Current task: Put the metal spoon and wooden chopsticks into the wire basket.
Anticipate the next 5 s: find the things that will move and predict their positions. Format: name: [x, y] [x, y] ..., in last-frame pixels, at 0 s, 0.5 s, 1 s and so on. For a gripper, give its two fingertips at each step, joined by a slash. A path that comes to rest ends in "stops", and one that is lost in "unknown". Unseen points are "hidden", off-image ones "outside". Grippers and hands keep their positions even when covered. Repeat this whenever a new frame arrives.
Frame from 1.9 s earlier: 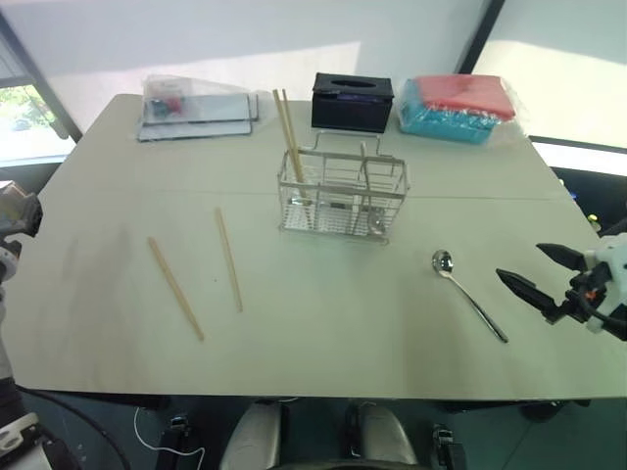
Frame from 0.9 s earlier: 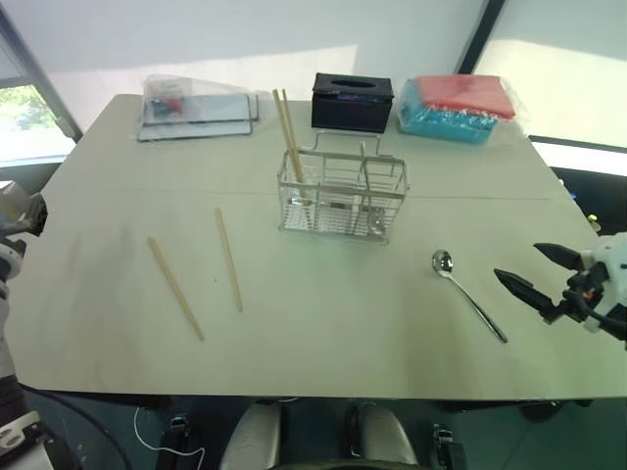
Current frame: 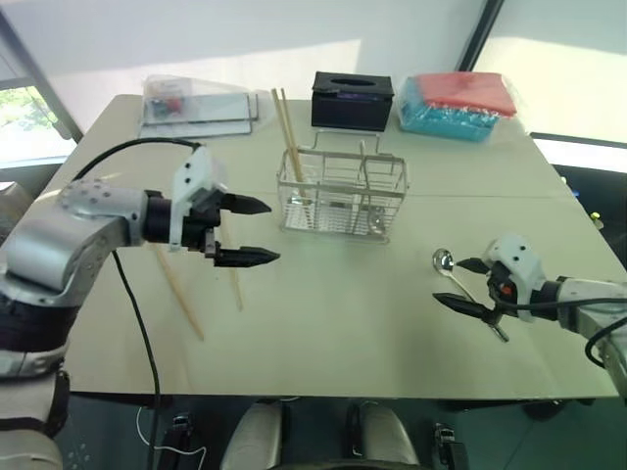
long metal spoon: [469, 296] [469, 296] [469, 296] [468, 280] [453, 116] [376, 118] [362, 173] [359, 183] [366, 184] [370, 184] [372, 185]
wooden chopstick: [175, 289] [175, 289] [175, 289] [175, 289] [167, 294] [161, 296] [161, 296] [163, 294] [170, 290] [172, 289] [150, 291]
wooden chopstick: [228, 259] [228, 259] [228, 259] [228, 260] [220, 262] [215, 263] [215, 263] [217, 263] [223, 260] [226, 258] [228, 258]
left gripper: [281, 256]/[272, 210] [287, 257]/[282, 211] [286, 260]/[280, 215] [287, 252]/[280, 206] [286, 218]/[273, 175] [288, 200]/[271, 157] [277, 187]/[256, 146] [178, 149]/[129, 141] [143, 225]/[104, 225] [166, 244]/[130, 249] [142, 247]/[135, 248]
right gripper: [432, 295]/[456, 263] [437, 289]/[466, 268] [442, 291]/[461, 271] [448, 270]/[455, 264] [445, 105]/[453, 100] [374, 99]/[384, 94] [373, 115]/[398, 110] [371, 216]/[381, 173] [364, 262]/[370, 215] [356, 275]/[365, 229] [362, 270]/[372, 225]

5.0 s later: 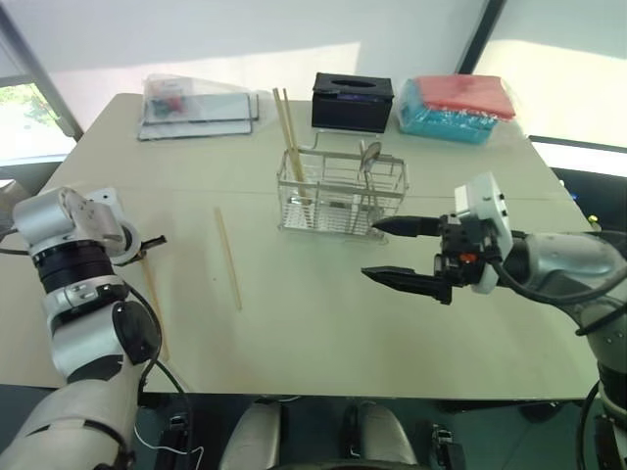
wooden chopstick: [152, 298] [131, 196] [256, 81] [297, 96] [301, 140] [303, 150] stops
wooden chopstick: [228, 258] [228, 258] [227, 259] [228, 259] [227, 259] [228, 259] [226, 259] [223, 254] [179, 134] [264, 78] [290, 111]
left gripper: [145, 254]/[137, 255] [106, 148]/[98, 148] [241, 25]/[234, 25] [298, 34]/[287, 32] [293, 37]/[253, 38] [198, 80]/[152, 77] [233, 218]/[201, 219] [224, 223]/[212, 223] [161, 87]/[153, 86] [260, 11]/[252, 10] [301, 23]/[282, 20]
right gripper: [361, 270]/[371, 225] [376, 266]/[388, 223] [374, 269]/[386, 227] [375, 266]/[392, 227] [372, 256]/[391, 218] [364, 260]/[381, 221] [368, 273]/[383, 233] [368, 276]/[383, 236] [368, 274]/[385, 234] [369, 269]/[386, 229] [372, 265]/[390, 227]

